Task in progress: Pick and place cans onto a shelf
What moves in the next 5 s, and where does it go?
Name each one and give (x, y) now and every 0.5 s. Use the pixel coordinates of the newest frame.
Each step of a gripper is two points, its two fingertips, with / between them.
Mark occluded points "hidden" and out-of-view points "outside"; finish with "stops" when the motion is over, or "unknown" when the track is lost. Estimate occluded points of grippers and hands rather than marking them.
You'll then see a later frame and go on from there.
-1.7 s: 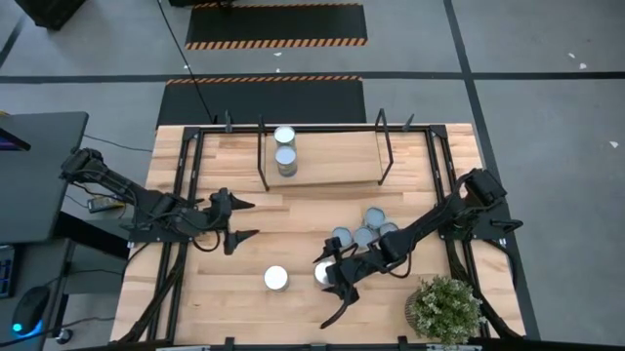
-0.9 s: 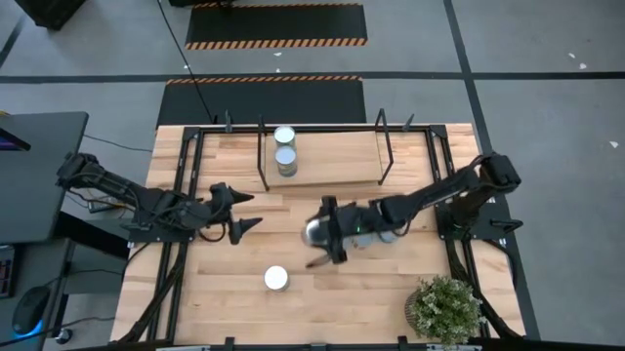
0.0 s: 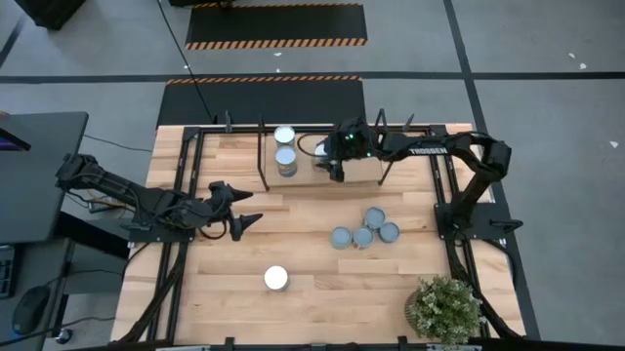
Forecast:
tall can with pale label: (323, 156) (315, 150) (308, 143) stops
tall can with green label: (276, 279) (276, 279) (276, 279) (276, 279) (276, 279) (276, 279) (276, 279) (277, 278) (290, 264) (302, 256) (313, 252)
robot's left gripper: (253, 194)/(263, 214) (254, 194)/(263, 213) (253, 194)/(263, 213) (253, 194)/(263, 213) (255, 201)/(262, 220) (250, 243)/(253, 262) (255, 264)/(259, 285) (267, 266)/(273, 291) (287, 253)/(295, 278) (309, 239)/(317, 263) (307, 243)/(313, 268)
robot's right gripper: (315, 166)/(316, 147) (300, 154)/(300, 136) (301, 150)/(302, 133) (304, 155)/(304, 133) (309, 158)/(308, 134) (302, 218)/(294, 192) (304, 260)/(296, 235) (304, 279)/(295, 254) (312, 269)/(304, 244) (325, 259)/(318, 234) (326, 260)/(320, 235)

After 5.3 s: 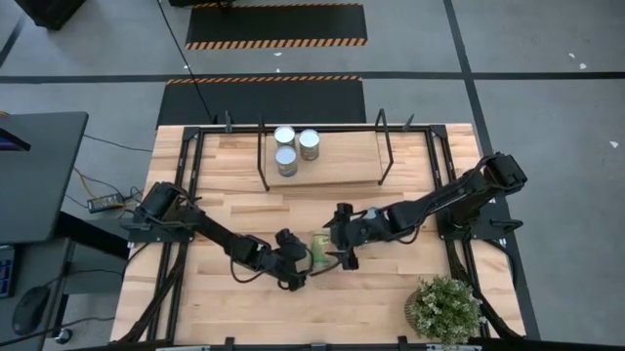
tall can with green label: (320, 249) (318, 250) (316, 252) (309, 253) (311, 252) (303, 251) (300, 235) (300, 225) (305, 222) (306, 228) (306, 236)
robot's left gripper: (306, 247)/(313, 270) (307, 251)/(314, 275) (307, 246)/(315, 269) (300, 240)/(310, 262) (296, 236)/(307, 257) (287, 234)/(297, 255) (284, 234)/(295, 255) (280, 230)/(287, 254) (285, 216)/(289, 240) (295, 214)/(296, 238) (292, 232)/(296, 256)
robot's right gripper: (326, 252)/(324, 227) (333, 245)/(329, 222) (328, 249)/(324, 228) (327, 263)/(319, 241) (324, 267)/(315, 244) (326, 275)/(315, 252) (321, 269)/(310, 247) (313, 241)/(308, 217) (314, 243)/(310, 220) (321, 246)/(315, 224) (322, 243)/(319, 220)

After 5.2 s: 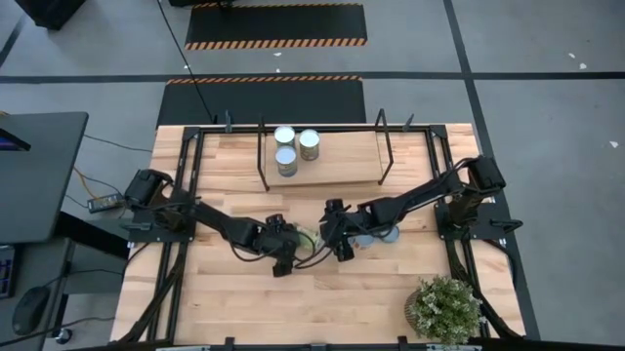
tall can with green label: (307, 239) (310, 241) (309, 239) (307, 238) (308, 236) (327, 219) (341, 193) (343, 183) (342, 180) (342, 181) (350, 178)
robot's left gripper: (291, 235)/(295, 259) (302, 223)/(302, 250) (303, 222)/(301, 246) (301, 225)/(300, 246) (301, 225)/(301, 245) (317, 214)/(317, 236) (332, 175)/(335, 200) (339, 172)/(337, 199) (342, 170)/(338, 197) stops
robot's right gripper: (325, 246)/(321, 222) (329, 246)/(324, 223) (335, 251)/(330, 227) (336, 255)/(330, 231) (335, 255)/(329, 230) (345, 232)/(342, 203) (368, 207)/(368, 174) (360, 201)/(360, 167) (344, 202)/(342, 166) (342, 197)/(338, 166) (344, 193)/(342, 164)

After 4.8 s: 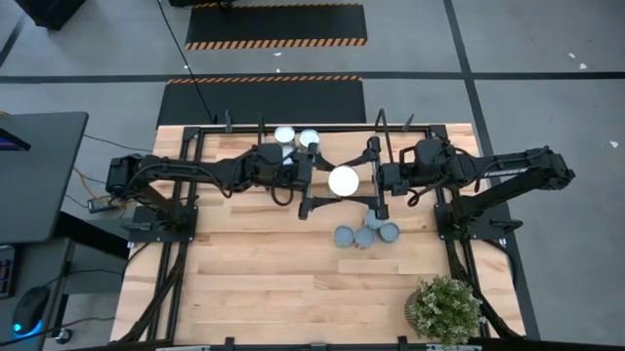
tall can with green label: (343, 181) (360, 174) (345, 175) (324, 173) (312, 169) (310, 166) stops
robot's left gripper: (344, 170)/(342, 197) (336, 160)/(336, 189) (314, 186)/(315, 213) (298, 215)/(300, 240) (285, 224)/(289, 248) (282, 229)/(286, 253) (281, 228)/(286, 253) (280, 224)/(286, 247) (280, 224)/(286, 248) (280, 224)/(286, 247) (280, 229)/(285, 253)
robot's right gripper: (341, 198)/(337, 169) (357, 190)/(355, 160) (340, 187)/(342, 162) (317, 180)/(321, 159) (305, 175)/(311, 156) (304, 175)/(312, 154) (311, 177)/(318, 154) (317, 166)/(326, 144) (322, 197)/(324, 172) (335, 237)/(332, 212) (335, 247)/(331, 221)

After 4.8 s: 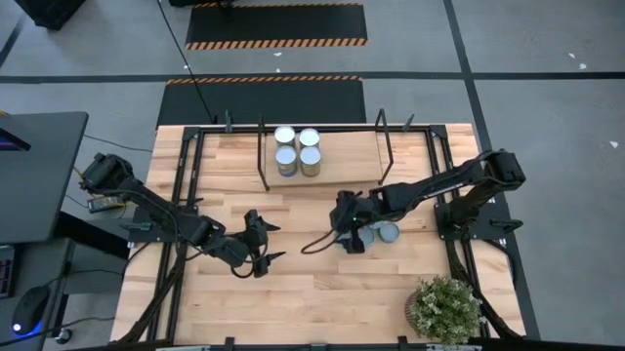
short can with green label: (344, 237) (344, 237) hidden hidden hidden hidden (329, 147) stops
robot's right gripper: (335, 243)/(332, 218) (341, 248)/(337, 224) (338, 239)/(336, 220) (331, 205)/(329, 186) (332, 167)/(333, 149) (324, 153)/(327, 136) (326, 156)/(329, 135) (337, 185)/(338, 162) (356, 247)/(345, 224) (361, 250)/(351, 227) (368, 244)/(360, 224)

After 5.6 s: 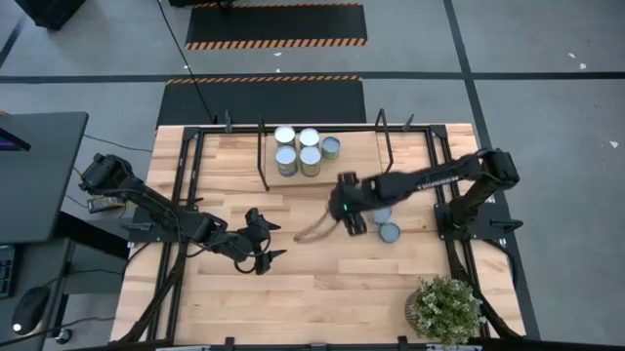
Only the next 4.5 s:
robot's right gripper: (341, 217)/(337, 197) (333, 181)/(335, 164) (328, 177)/(331, 158) (332, 175)/(335, 156) (340, 177)/(343, 156) (363, 215)/(365, 194) (375, 222)/(377, 202) (381, 220)/(383, 200) (377, 216)/(378, 199) (375, 214)/(376, 201)

